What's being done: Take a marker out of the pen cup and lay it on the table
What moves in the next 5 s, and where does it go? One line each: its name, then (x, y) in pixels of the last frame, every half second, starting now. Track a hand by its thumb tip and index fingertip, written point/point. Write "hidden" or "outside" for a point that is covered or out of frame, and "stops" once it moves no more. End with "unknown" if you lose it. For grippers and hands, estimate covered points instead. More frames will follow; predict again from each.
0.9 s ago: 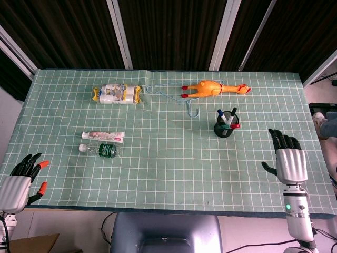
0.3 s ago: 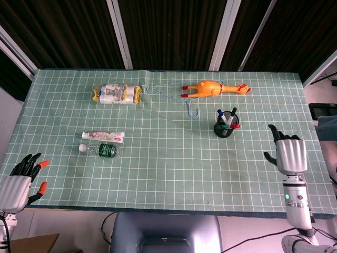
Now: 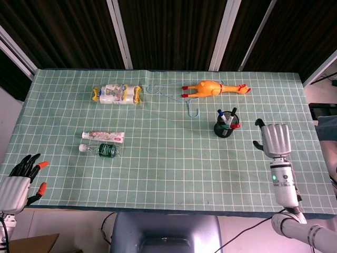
green marker with red cap: (229, 127) (229, 127) (229, 127) (229, 126) (230, 126) (230, 126) (230, 126) (230, 126) (217, 130) (199, 139) (188, 148)
right robot hand: (253, 142)/(256, 124) (235, 135)/(236, 122) (233, 129)/(234, 121) (233, 129)/(234, 122) (235, 129)/(235, 122) (236, 129)/(237, 122) (236, 129)/(237, 122) (235, 128)/(236, 122) (224, 133)/(222, 127) (207, 141)/(205, 135) (198, 147)/(196, 142)

